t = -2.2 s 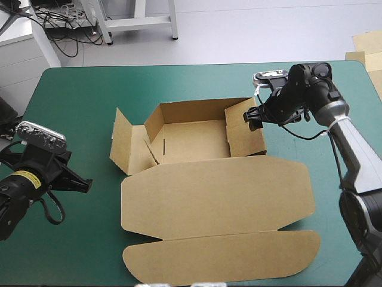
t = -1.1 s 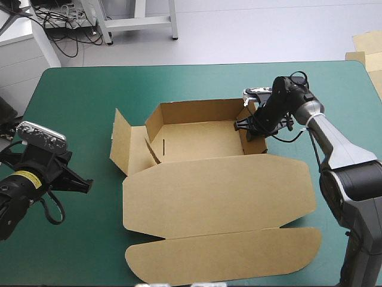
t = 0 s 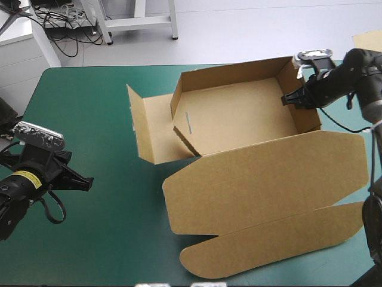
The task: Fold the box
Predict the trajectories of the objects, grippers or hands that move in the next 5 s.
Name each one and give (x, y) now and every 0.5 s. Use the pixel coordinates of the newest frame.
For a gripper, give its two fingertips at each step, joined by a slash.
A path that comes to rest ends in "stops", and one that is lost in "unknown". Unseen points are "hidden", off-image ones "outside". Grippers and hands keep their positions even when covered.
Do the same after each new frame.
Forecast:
brown cardboard box: (255, 165) (262, 155) (264, 147) (253, 150) (243, 153) (236, 153) (233, 153) (227, 149) (221, 144) (219, 140) (211, 145)
left gripper: (63, 164)/(58, 162) (83, 160)/(78, 157) (105, 154)/(101, 150) (114, 144)/(110, 140) (122, 134)/(119, 129) (129, 128)/(127, 123) (136, 124)/(133, 120) (142, 122)/(139, 118) (146, 119)/(140, 113) (148, 112)/(135, 103) (149, 113)/(134, 106)
right gripper: (297, 106)/(306, 103) (318, 97)/(328, 94) (334, 90)/(344, 87) (324, 94)/(334, 91) (314, 98)/(324, 95) (301, 97)/(311, 95) (286, 94)/(295, 92) (272, 91)/(281, 89) (265, 88)/(275, 85) (264, 83)/(274, 81) (254, 87)/(263, 85)

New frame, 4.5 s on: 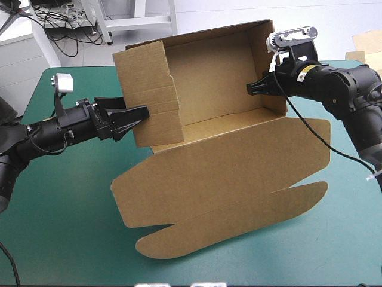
brown cardboard box: (220, 140) (211, 144) (203, 149) (196, 156) (196, 172) (195, 189) (195, 201) stops
left gripper: (148, 112)/(135, 102) (149, 113)/(134, 106) (150, 114)/(133, 109) (150, 119)/(133, 115) (147, 132)/(134, 129) (145, 146)/(135, 143) (144, 156)/(135, 153) (149, 157)/(131, 153) (155, 158)/(128, 152) (128, 173)/(107, 168) (96, 191)/(84, 187)
right gripper: (265, 83)/(275, 81) (255, 87)/(264, 85) (245, 90)/(254, 89) (237, 97)/(246, 95) (236, 114)/(244, 112) (236, 130)/(243, 128) (234, 143)/(243, 141) (228, 146)/(247, 141) (222, 149)/(251, 142) (223, 145)/(253, 138) (226, 141)/(254, 134)

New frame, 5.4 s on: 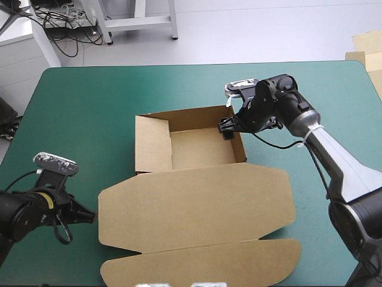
brown cardboard box: (196, 201) (196, 201) (206, 195) (230, 179) (279, 163) (327, 156) (332, 158) stops
left gripper: (73, 204)/(67, 201) (65, 218)/(60, 214) (61, 226)/(55, 223) (60, 226)/(55, 223) (60, 227)/(54, 223) (60, 227)/(54, 223) (60, 227)/(54, 223) (60, 227)/(54, 223) (60, 227)/(54, 223) (62, 220)/(56, 217) (67, 217)/(62, 214)
right gripper: (227, 138)/(255, 131) (232, 138)/(247, 134) (241, 130)/(249, 128) (257, 109)/(265, 107) (317, 98)/(321, 96) (381, 103)/(381, 104) (377, 110)/(381, 114) (373, 107)/(381, 113) (375, 99)/(381, 104) (344, 118)/(352, 119) (314, 152)/(321, 150)

